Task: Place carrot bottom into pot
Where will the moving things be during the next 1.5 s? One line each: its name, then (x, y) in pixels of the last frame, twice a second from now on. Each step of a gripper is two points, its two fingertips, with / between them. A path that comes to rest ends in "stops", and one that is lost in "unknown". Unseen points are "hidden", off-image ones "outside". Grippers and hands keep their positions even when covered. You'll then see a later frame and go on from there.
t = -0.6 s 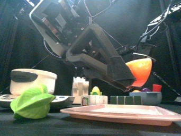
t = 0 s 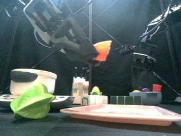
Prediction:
orange carrot piece: (102, 51) (62, 49) (41, 61) hidden
left gripper: (98, 55)/(100, 63) (56, 52)/(60, 58) (35, 64)/(40, 65) (34, 69)/(40, 69)

